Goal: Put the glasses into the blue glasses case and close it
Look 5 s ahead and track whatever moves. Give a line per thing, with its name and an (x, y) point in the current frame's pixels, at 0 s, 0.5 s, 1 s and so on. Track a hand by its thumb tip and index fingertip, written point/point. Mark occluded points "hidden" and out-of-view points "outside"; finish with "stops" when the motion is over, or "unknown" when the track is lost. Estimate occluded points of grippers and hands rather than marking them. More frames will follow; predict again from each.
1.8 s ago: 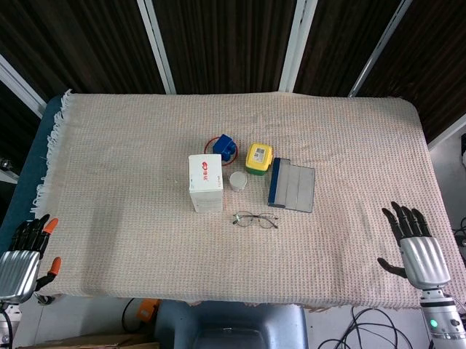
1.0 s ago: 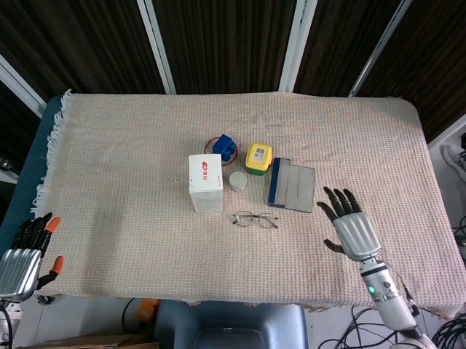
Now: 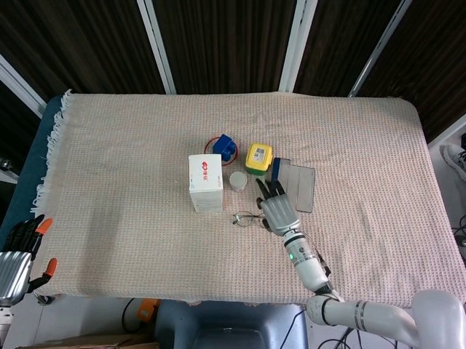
wire-frame glasses: (256, 220) (256, 220) (256, 220) (257, 220) (256, 221) (257, 220) (258, 217) (272, 209) (309, 191) (315, 183) (299, 185)
left robot hand: (54, 260)/(50, 220) (53, 260)/(49, 220) (52, 259)/(48, 220) (51, 258)/(47, 219) (51, 259)/(47, 219) (50, 259)/(46, 219) (49, 258)/(45, 218) (49, 257)/(44, 218) (55, 254)/(52, 216) (58, 252)/(55, 214) (59, 251)/(56, 213)
right robot hand: (264, 220)/(258, 203) (260, 220)/(255, 206) (259, 219)/(254, 208) (257, 219)/(253, 209) (256, 219)/(253, 211) (256, 218)/(253, 211) (258, 216)/(255, 209) (270, 209)/(266, 201) (307, 190)/(302, 183) (312, 184)/(305, 179) (295, 186)/(288, 181)

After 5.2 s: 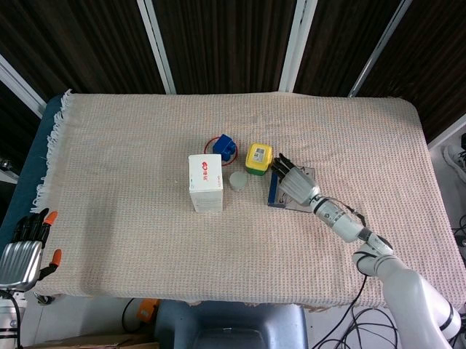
blue glasses case: (291, 185) (291, 185) (291, 185) (291, 185) (291, 185) (296, 189) (298, 193) stops
right robot hand: (289, 186)/(282, 182) (285, 186)/(279, 181) (285, 186)/(276, 178) (281, 186)/(268, 176) (279, 187)/(265, 176) (280, 190)/(265, 176) (282, 192)/(267, 178) (294, 196)/(280, 182) (316, 204)/(302, 188) (319, 208)/(305, 194) (317, 208)/(304, 194)

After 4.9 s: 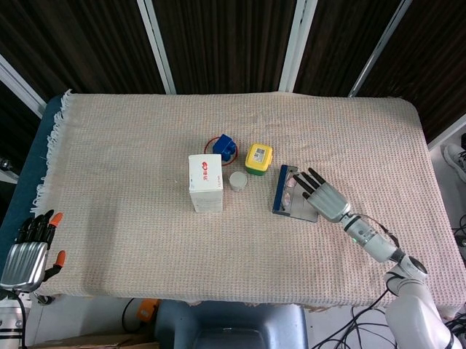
wire-frame glasses: (289, 191) (289, 191) (288, 190) (281, 185) (278, 182) (277, 180) (282, 184) (289, 200) (290, 201) (287, 195) (287, 193)
blue glasses case: (298, 194) (298, 194) (296, 193) (290, 189) (285, 185) (283, 183) (288, 187) (292, 202) (290, 201) (287, 193) (286, 191)
right robot hand: (317, 208)/(304, 194) (317, 208)/(304, 193) (316, 207)/(301, 192) (310, 206)/(298, 192) (301, 201)/(288, 186) (299, 200)/(286, 185) (302, 206)/(290, 191) (303, 220)/(294, 208) (297, 215)/(290, 204) (289, 204)/(283, 192) (286, 197)/(278, 184)

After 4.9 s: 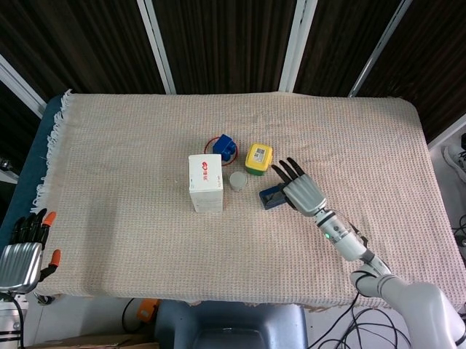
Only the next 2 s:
right robot hand: (286, 198)/(279, 185) (283, 192)/(277, 180) (285, 187)/(271, 162) (309, 206)/(295, 169) (386, 260)/(390, 211)

